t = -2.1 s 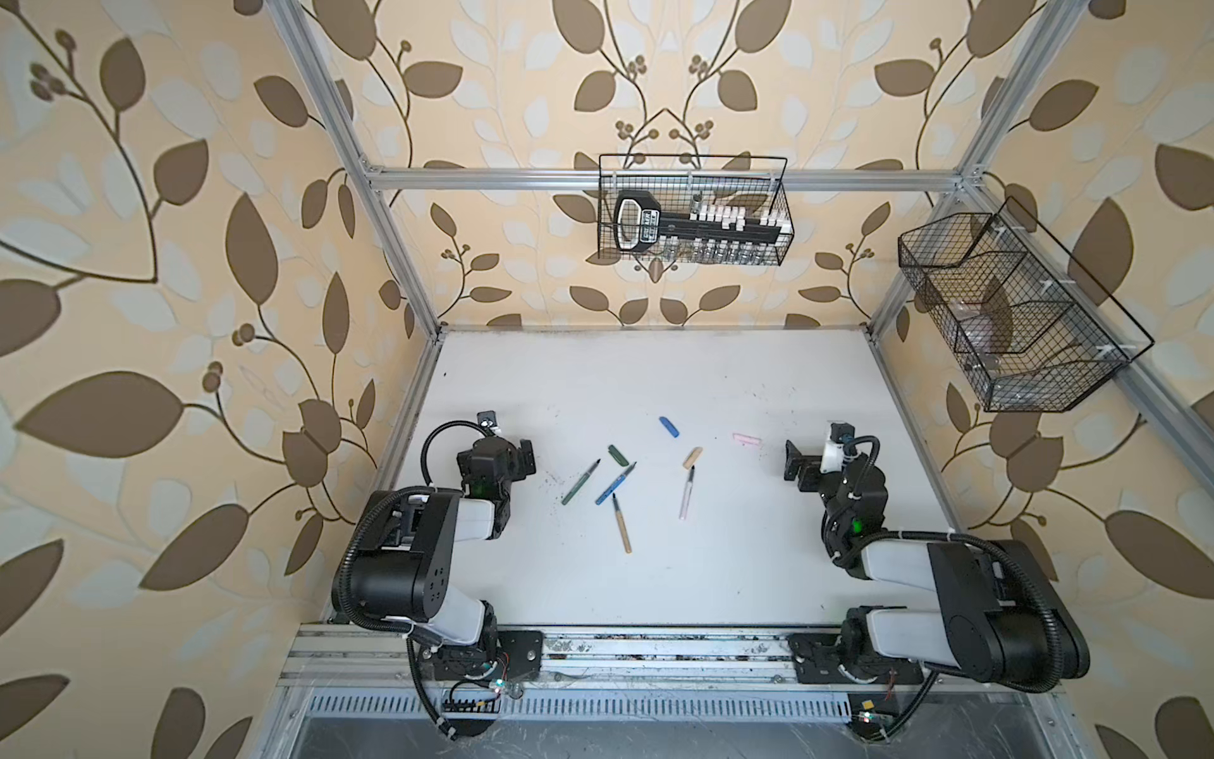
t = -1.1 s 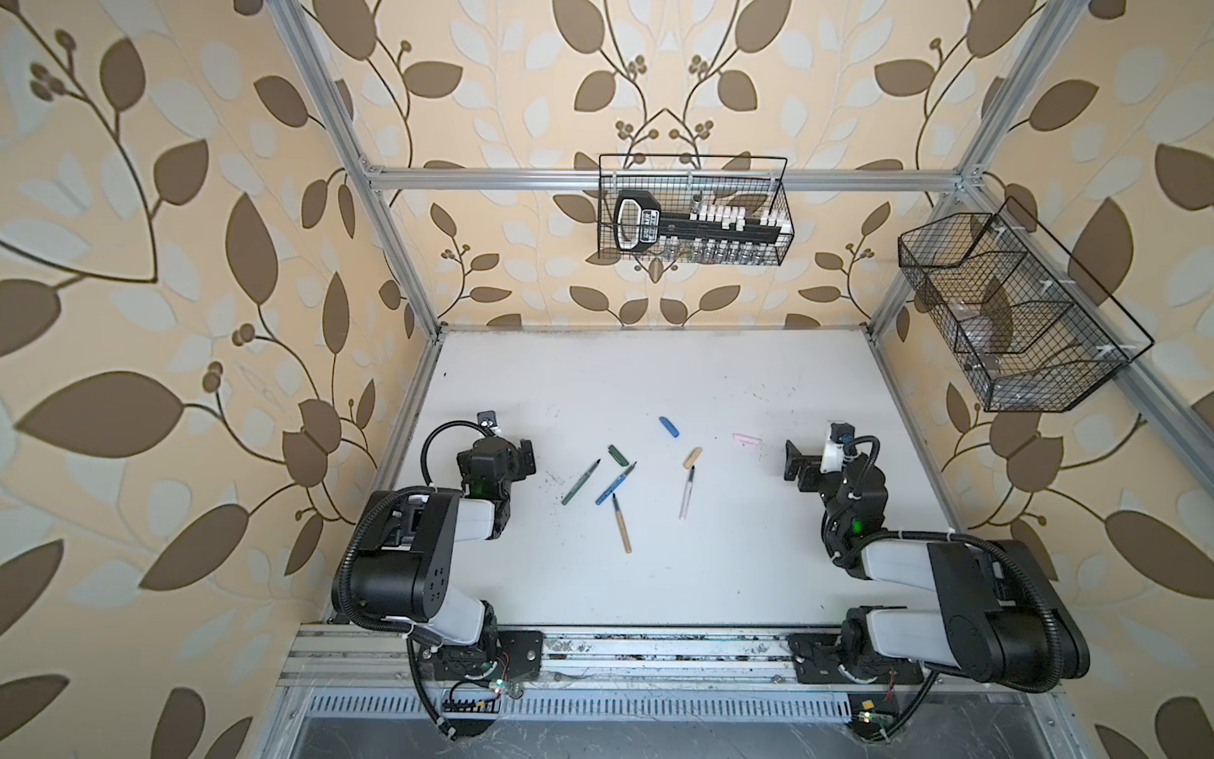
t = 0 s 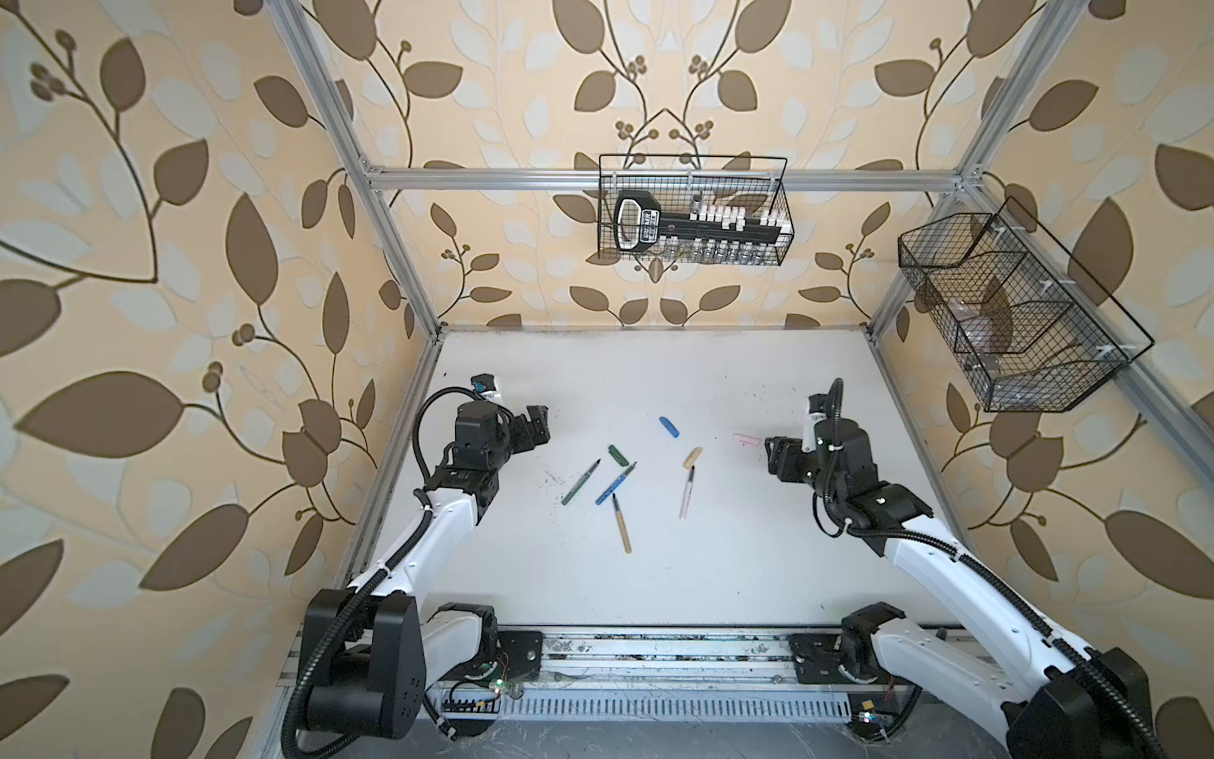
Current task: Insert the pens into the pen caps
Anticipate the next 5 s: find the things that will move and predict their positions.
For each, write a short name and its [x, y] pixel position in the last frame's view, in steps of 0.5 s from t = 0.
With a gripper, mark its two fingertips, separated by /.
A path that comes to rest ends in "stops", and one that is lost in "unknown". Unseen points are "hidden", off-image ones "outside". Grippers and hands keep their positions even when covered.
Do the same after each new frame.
pink pen: [687, 491] [687, 491] [687, 491] [689, 491] [694, 491] [699, 491] [705, 490] [712, 488] [696, 480] [675, 470] [669, 463]
left gripper: [544, 408]/[546, 438] [571, 431]/[568, 465] [575, 438]/[571, 472] [576, 438]/[572, 472] [579, 438]/[574, 472] [581, 438]/[576, 472] [599, 446]/[588, 477] [629, 459]/[611, 485] [653, 466]/[636, 485] [672, 469]/[659, 482] [677, 473]/[666, 482]
right gripper: [766, 438]/[770, 471] [710, 467]/[715, 492] [684, 470]/[689, 492] [680, 475]/[686, 494] [683, 475]/[688, 490] [685, 476]/[690, 487] [693, 473]/[697, 482] [704, 467]/[710, 474] [692, 454]/[697, 462] [673, 442]/[677, 449] [668, 441]/[672, 447]

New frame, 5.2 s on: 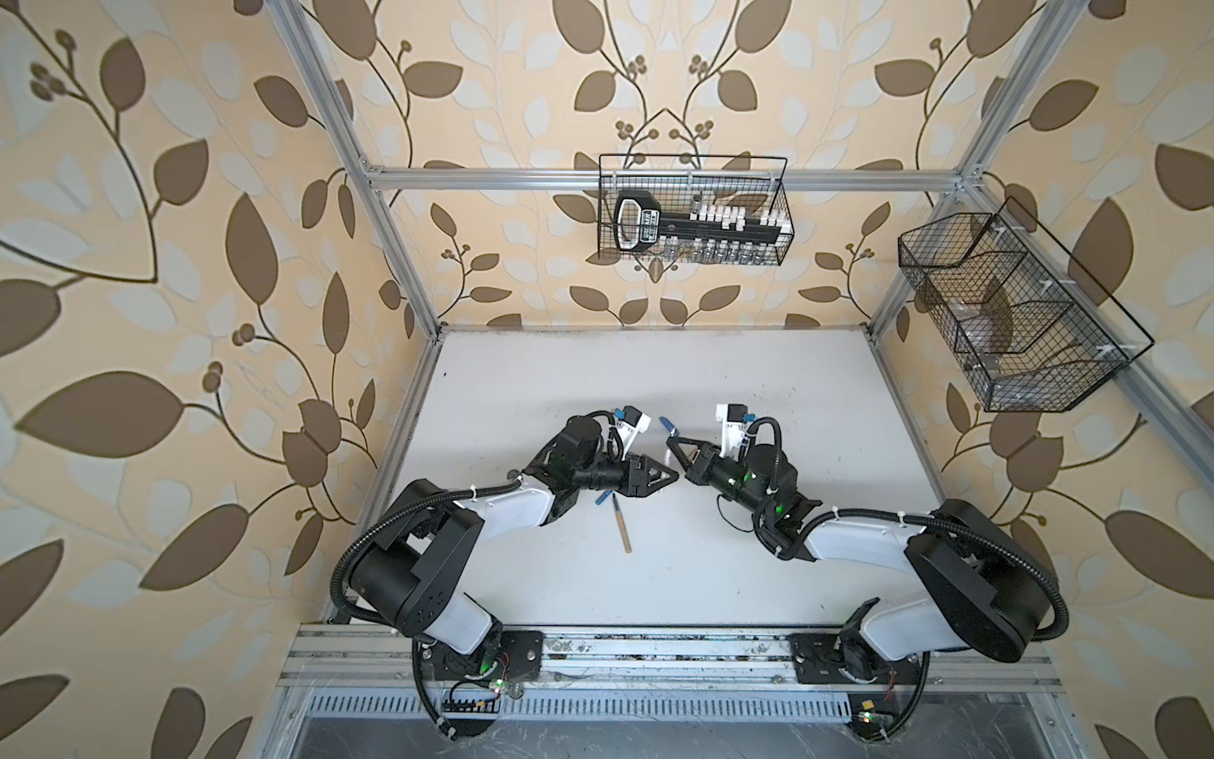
pink pen: [666, 459] [662, 459] [658, 455] [653, 448] [641, 446] [644, 447] stops
left gripper: [679, 474]/[670, 482] [671, 476]/[668, 482] [664, 474]/[662, 480] [660, 465]/[656, 471] [649, 463]/[645, 471] [651, 464]/[648, 471] stops
right gripper: [666, 440]/[670, 446] [662, 442]/[666, 448] [671, 438]/[673, 448] [742, 417]/[747, 435] [746, 414]/[751, 433] [740, 420]/[742, 438] [735, 427]/[734, 443] [731, 432]/[728, 448] [736, 430]/[735, 446] stops

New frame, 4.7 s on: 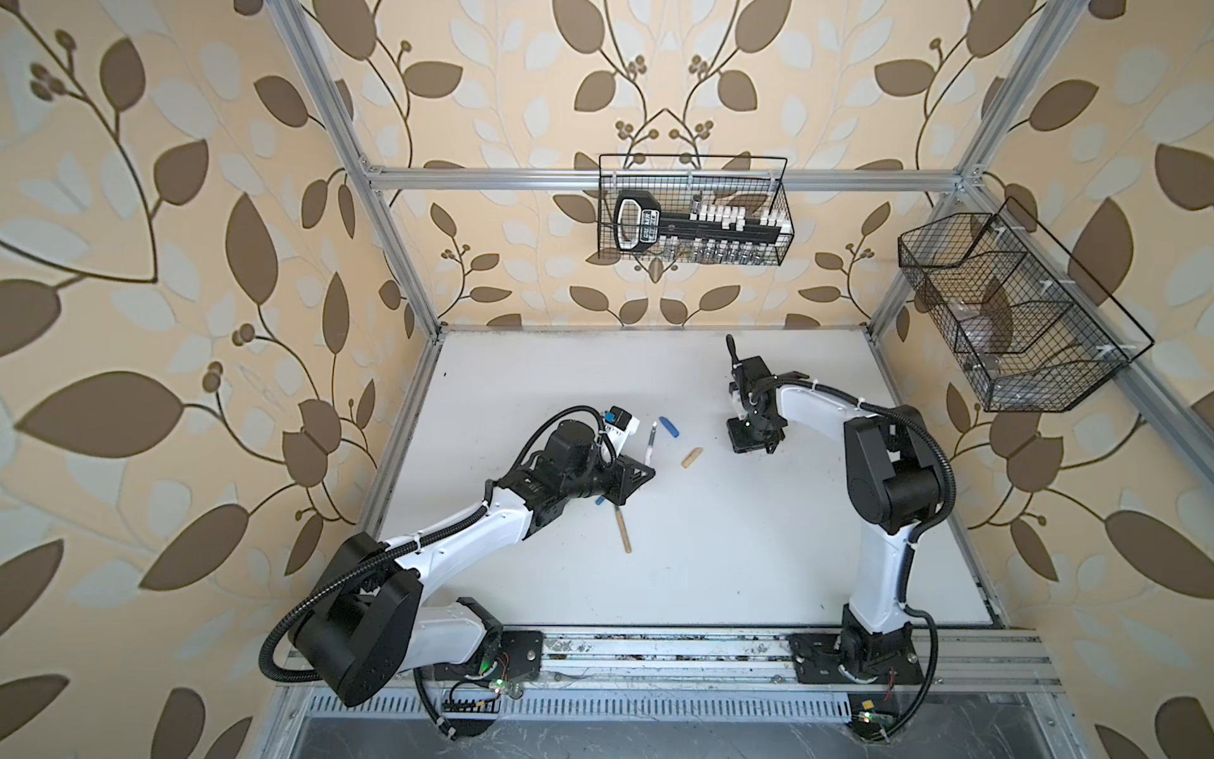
pink pen: [649, 452] [650, 452] [658, 462] [667, 472] [675, 480] [683, 488] stops
left gripper: [656, 469]/[653, 474] [658, 470]/[654, 476] [665, 482]/[661, 488] [672, 492]/[668, 497] [679, 498]/[676, 504] [687, 505]/[683, 510] stops
right gripper: [734, 435]/[738, 450] [734, 435]/[738, 446] [733, 436]/[737, 449] [727, 435]/[731, 446] [719, 432]/[723, 440] [711, 429]/[715, 435] [704, 433]/[708, 438] [698, 431]/[702, 436] [696, 439]/[700, 444] stops

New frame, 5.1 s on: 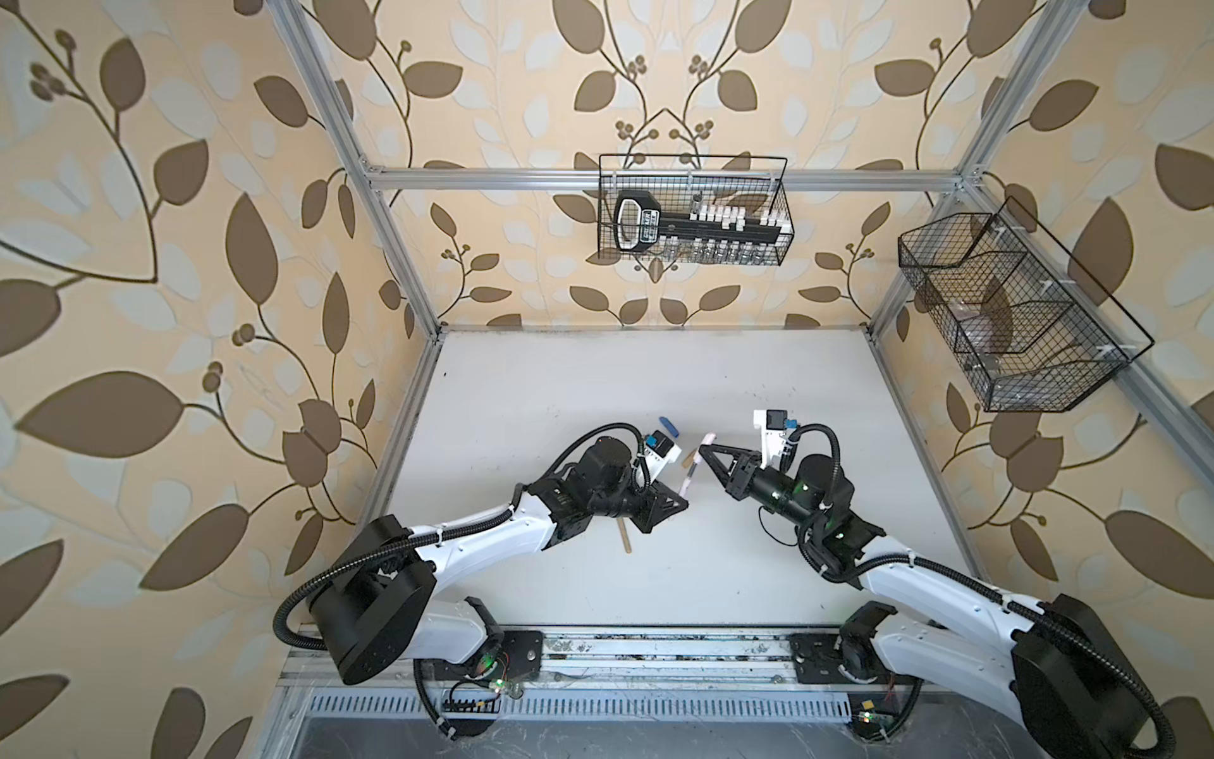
pink pen: [685, 486] [682, 483] [677, 478] [672, 473] [666, 469] [668, 469] [668, 469] [668, 469] [666, 460] [672, 447] [678, 441]
pink pen cap: [706, 444] [700, 447] [690, 446] [682, 443] [675, 438] [677, 438] [675, 440] [675, 440] [676, 432] [685, 418] [690, 413]
left gripper: [689, 501]/[685, 507] [686, 498]/[682, 504] [682, 493]/[679, 499] [677, 489]/[674, 494] [671, 484]/[668, 490] [673, 486]/[670, 491] [673, 486]/[670, 491] [673, 484]/[670, 490] [674, 474]/[670, 480] [680, 458]/[676, 464] [685, 452]/[681, 458]
right gripper: [698, 446]/[702, 452] [707, 452]/[704, 460] [719, 456]/[708, 466] [720, 452]/[703, 464] [711, 444]/[692, 455] [694, 433]/[677, 444] [681, 429]/[670, 438] [673, 431]/[668, 438] [672, 423]/[669, 429] [682, 407]/[680, 415] [688, 403]/[684, 409]

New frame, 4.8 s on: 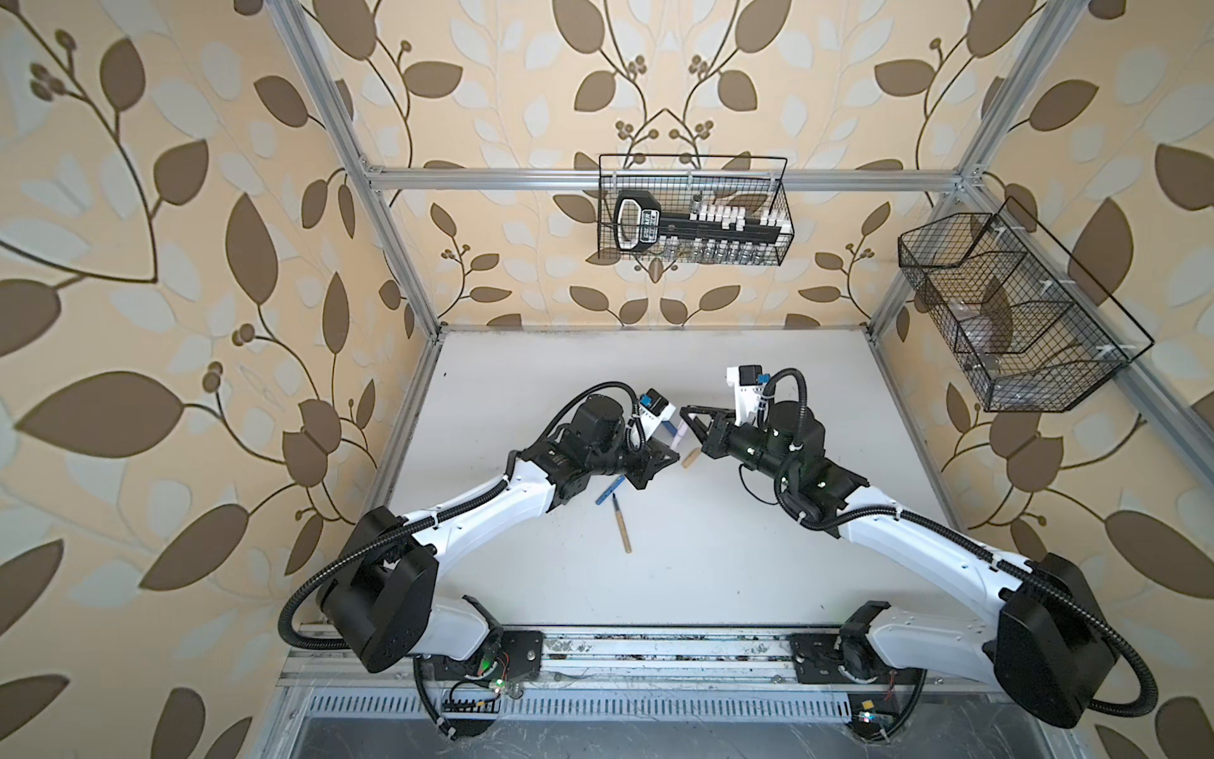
pink pen: [673, 444] [694, 441] [737, 457] [779, 470] [793, 469] stops
pink pen cap: [687, 416] [704, 414] [741, 429] hidden hidden hidden hidden [798, 443] [795, 444] hidden [795, 444]
left gripper: [681, 455]/[677, 461] [680, 446]/[674, 456] [642, 440]/[635, 468] [620, 436]/[613, 474] [622, 436]/[613, 474] [621, 438]/[611, 477] [620, 439]/[611, 479] [620, 440]/[611, 480] [619, 440]/[610, 480] [599, 435]/[597, 473] [547, 418]/[556, 452]
right gripper: [685, 406]/[681, 414] [702, 402]/[699, 408] [736, 415]/[736, 425] [771, 425]/[774, 438] [777, 427]/[781, 440] [779, 428]/[783, 442] [781, 429]/[785, 441] [781, 427]/[786, 439] [775, 419]/[781, 437] [727, 420]/[732, 443] [607, 485]/[618, 511]

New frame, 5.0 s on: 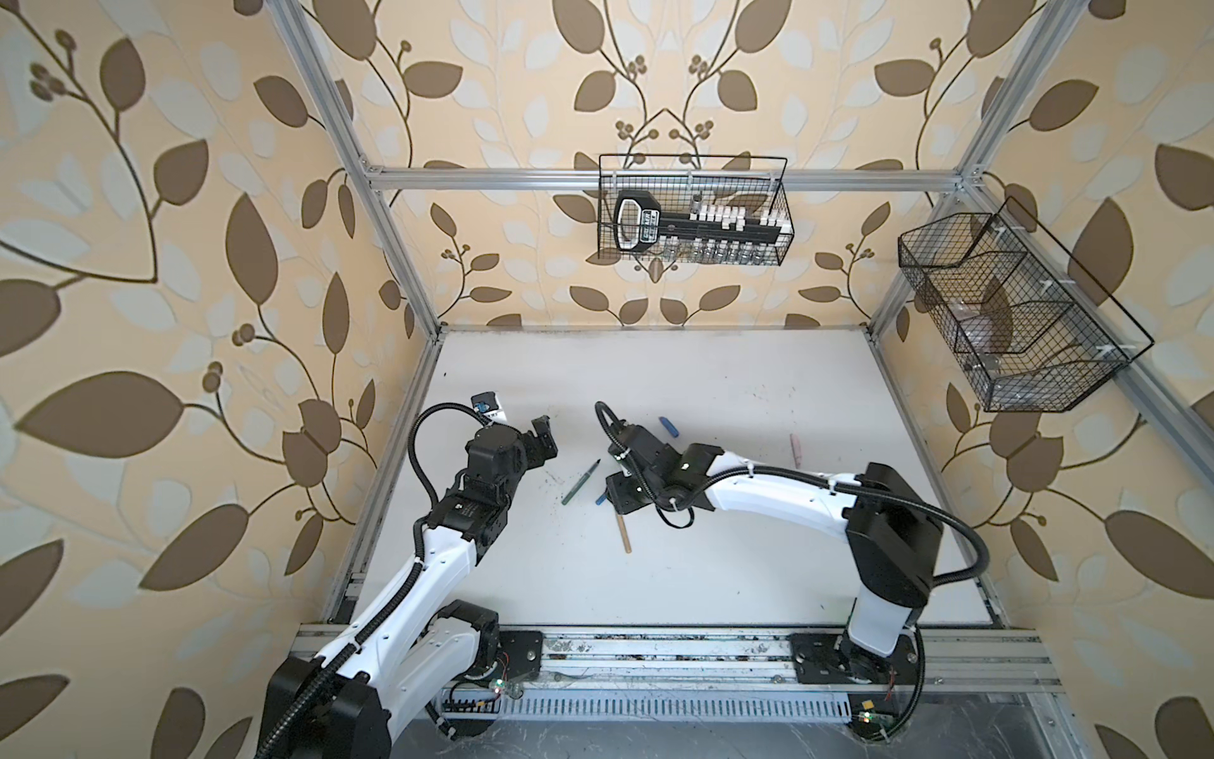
tan pen: [622, 524] [622, 524] [622, 524] [625, 524] [636, 522] [639, 520] [641, 520] [646, 520] [657, 515] [668, 494] [673, 468]
left gripper: [546, 417]/[556, 452] [550, 423]/[557, 460] [552, 424]/[558, 462] [555, 423]/[559, 461] [560, 425]/[564, 463] [563, 426]/[566, 463] [565, 427]/[567, 463] [566, 427]/[568, 463] [573, 430]/[573, 466] [604, 438]/[593, 469] [651, 452]/[637, 471]
right gripper: [607, 484]/[618, 510] [600, 496]/[612, 521] [596, 502]/[607, 526] [606, 505]/[615, 524] [620, 503]/[628, 521] [622, 497]/[629, 515] [620, 494]/[627, 512] [621, 497]/[629, 513] [639, 492]/[646, 506] [662, 472]/[667, 482] [670, 446]/[675, 454]

